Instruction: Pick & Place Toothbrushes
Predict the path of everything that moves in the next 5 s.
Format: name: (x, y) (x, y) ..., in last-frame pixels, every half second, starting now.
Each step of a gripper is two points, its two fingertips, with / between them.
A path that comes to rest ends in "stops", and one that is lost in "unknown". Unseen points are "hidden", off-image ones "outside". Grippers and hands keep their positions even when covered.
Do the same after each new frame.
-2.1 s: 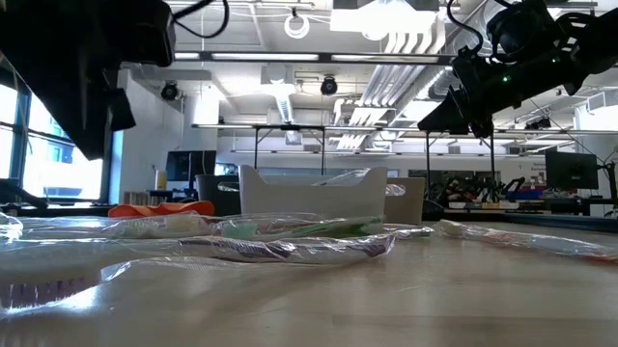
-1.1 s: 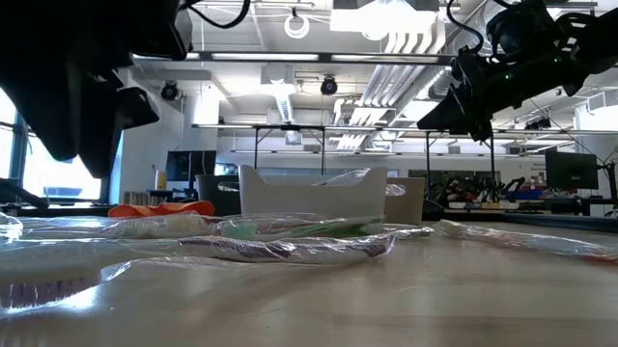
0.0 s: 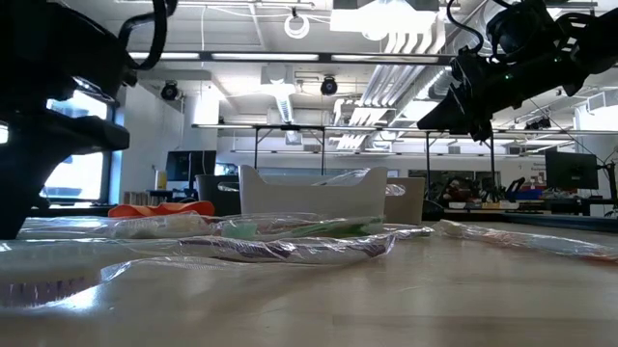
wrapped light green toothbrush: (6, 229) (7, 231) (8, 232) (48, 210) (145, 145) (241, 78) (269, 67) (247, 101) (242, 141) (231, 179) hidden
robot's left gripper: (7, 233)/outside (23, 242)/outside (15, 243)/outside outside (121, 160)/(117, 157) (237, 91)/(238, 88) (270, 75)/(271, 74) (244, 109)/(246, 108) (247, 146)/(249, 145) (233, 183)/(235, 182) (230, 195)/(232, 194)

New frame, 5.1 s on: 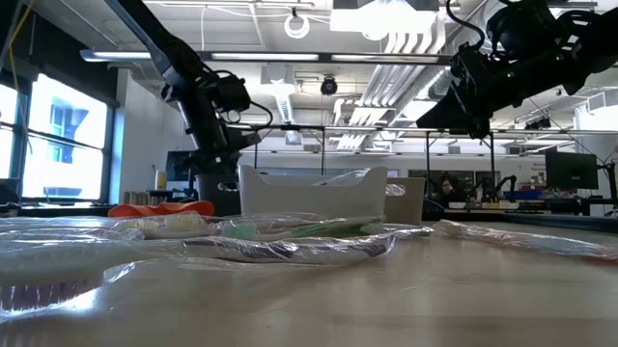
robot's left gripper: (229, 195)/(232, 194) (241, 181)/(251, 177) (232, 165)/(242, 162) (215, 147)/(219, 144) (203, 76)/(203, 74) (170, 79)/(170, 77) (165, 85)/(164, 84) stops
robot's right gripper: (417, 124)/(417, 124) (417, 124)/(417, 124) (417, 124)/(417, 124) (417, 124)/(417, 124) (417, 124)/(417, 124) (417, 124)/(417, 124) (417, 124)/(417, 124) (409, 97)/(409, 97) (406, 80)/(406, 80) (347, 52)/(347, 52) (316, 75)/(316, 75)

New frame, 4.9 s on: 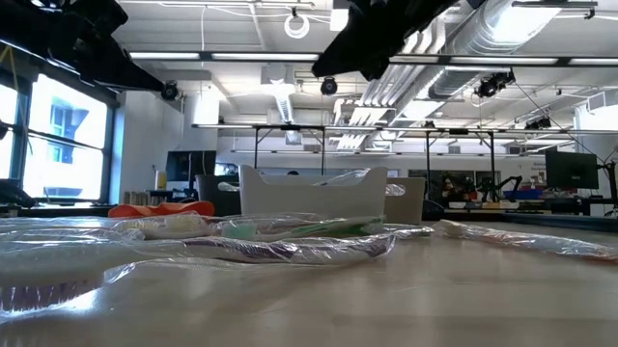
robot's left gripper: (166, 88)/(165, 87) (166, 87)/(165, 87) (166, 87)/(165, 87) (166, 87)/(165, 87) (166, 87)/(165, 86) (167, 84)/(167, 84) (167, 84)/(167, 84) (175, 66)/(175, 65) stops
robot's right gripper: (316, 72)/(316, 73) (318, 66)/(318, 66) (319, 65)/(319, 65) (319, 65)/(319, 65) (319, 65)/(319, 65) (319, 65)/(319, 65) (298, 22)/(298, 22) (302, 5)/(302, 5) (315, 79)/(315, 80) (336, 176)/(336, 176) (348, 173)/(342, 184)

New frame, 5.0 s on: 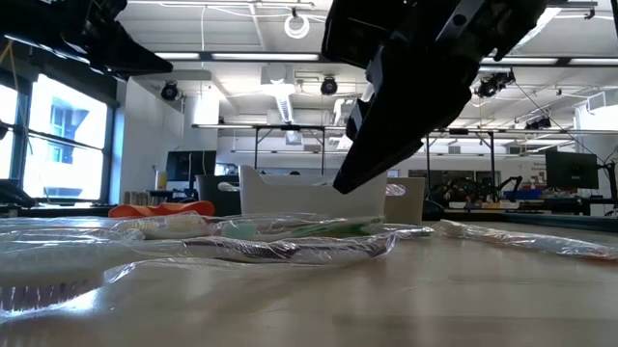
wrapped purple and white toothbrush: (191, 256) (191, 256) (191, 256) (187, 256) (214, 247) (246, 189) (273, 60) (303, 8) (311, 34) (310, 91) (311, 136)
robot's right gripper: (348, 173)/(342, 184) (360, 198)/(352, 205) (345, 237)/(336, 241) (347, 256)/(338, 258) (345, 259)/(341, 259) (356, 244)/(354, 245) (326, 90)/(324, 94) (329, 6)/(329, 8) (325, 41)/(326, 43) (326, 97)/(328, 97) (327, 148)/(329, 149)

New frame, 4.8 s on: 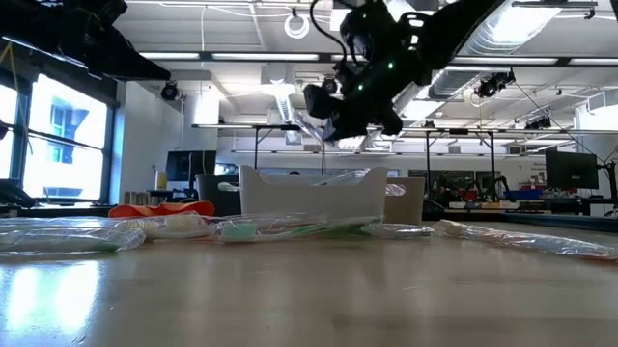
wrapped purple and white toothbrush: (311, 129) (312, 146) (313, 147) (320, 161) (327, 175) hidden hidden hidden hidden hidden hidden
robot's left gripper: (172, 77)/(172, 76) (178, 62)/(178, 62) stops
robot's right gripper: (326, 136)/(328, 136) (326, 154)/(328, 155) (329, 152)/(330, 153) (328, 179)/(330, 179) (326, 180)/(329, 181) (321, 172)/(332, 175) (310, 135)/(315, 138) (300, 121)/(301, 123) (352, 114)/(352, 114) (345, 96)/(345, 97) (408, 130)/(408, 130)

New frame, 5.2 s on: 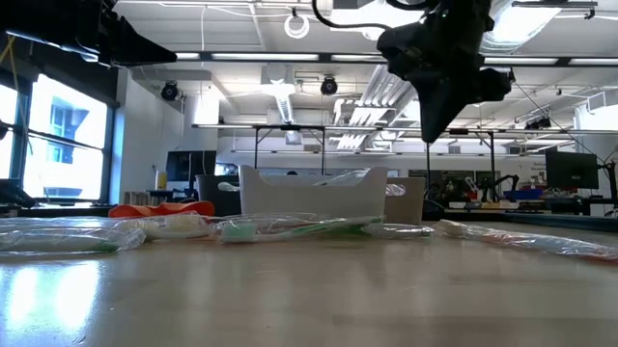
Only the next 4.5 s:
wrapped orange and white toothbrush: (528, 241) (528, 241) (528, 241) (529, 239) (530, 236) (531, 234) (516, 213) (500, 190) (454, 131) (403, 100)
robot's right gripper: (429, 141)/(430, 141) (431, 153)/(443, 156) (436, 189)/(452, 192) (449, 214)/(466, 217) (458, 228)/(475, 232) (461, 231)/(471, 232) (465, 231)/(466, 231) (427, 190)/(427, 190) (392, 100)/(392, 100) (380, 75)/(380, 75)

